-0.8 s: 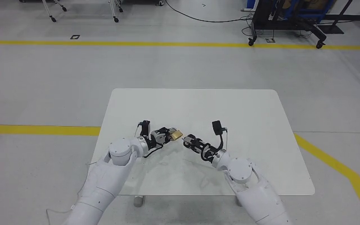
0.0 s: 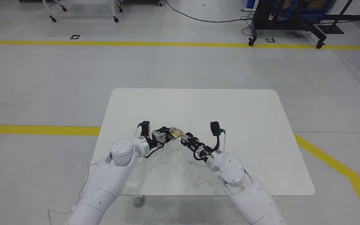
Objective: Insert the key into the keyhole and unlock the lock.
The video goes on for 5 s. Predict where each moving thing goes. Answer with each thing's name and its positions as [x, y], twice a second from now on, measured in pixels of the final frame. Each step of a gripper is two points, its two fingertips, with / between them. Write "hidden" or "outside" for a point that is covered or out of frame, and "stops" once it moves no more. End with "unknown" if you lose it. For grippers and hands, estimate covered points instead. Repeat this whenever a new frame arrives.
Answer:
brass padlock: [175, 133] [177, 133] [177, 133] [176, 132] [175, 131] [174, 129] [170, 125] [168, 123] [168, 122] [170, 123] [171, 123]
small silver key: [181, 137] [183, 136] [182, 135] [181, 135] [180, 134] [180, 132] [176, 128] [173, 126] [172, 126] [174, 128] [176, 127]
robot's left gripper: [177, 129]/[177, 129] [178, 129]/[178, 129] [178, 130]/[178, 130] [176, 129]/[176, 129] [175, 127]/[175, 127] [176, 127]/[176, 127] [168, 121]/[168, 120] [166, 115]/[166, 115] [169, 116]/[169, 116] [172, 118]/[172, 118] [173, 119]/[173, 119]
robot's right gripper: [182, 135]/[182, 135] [183, 133]/[183, 133] [183, 133]/[184, 133] [182, 130]/[185, 135] [185, 132]/[185, 132] [184, 131]/[184, 132] [183, 125]/[190, 141] [192, 116]/[185, 138] [183, 120]/[175, 134] [177, 125]/[172, 135] [174, 128]/[172, 134]

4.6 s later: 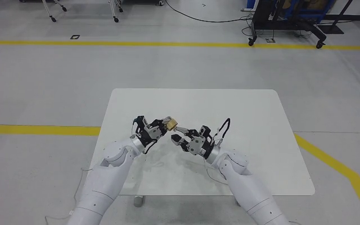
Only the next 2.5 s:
brass padlock: [170, 123] [171, 123] [173, 122] [178, 125] [189, 135] [199, 145]
small silver key: [174, 128] [177, 127] [179, 126] [184, 130] [192, 141] [201, 152]
robot's left gripper: [172, 118]/[172, 118] [173, 119]/[173, 119] [173, 118]/[173, 118] [168, 113]/[167, 113] [172, 118]/[172, 118] [199, 138]/[199, 137]
robot's right gripper: [177, 125]/[172, 135] [174, 129]/[173, 133] [180, 125]/[179, 125] [181, 124]/[181, 124] [217, 101]/[202, 120] [245, 97]/[234, 114]

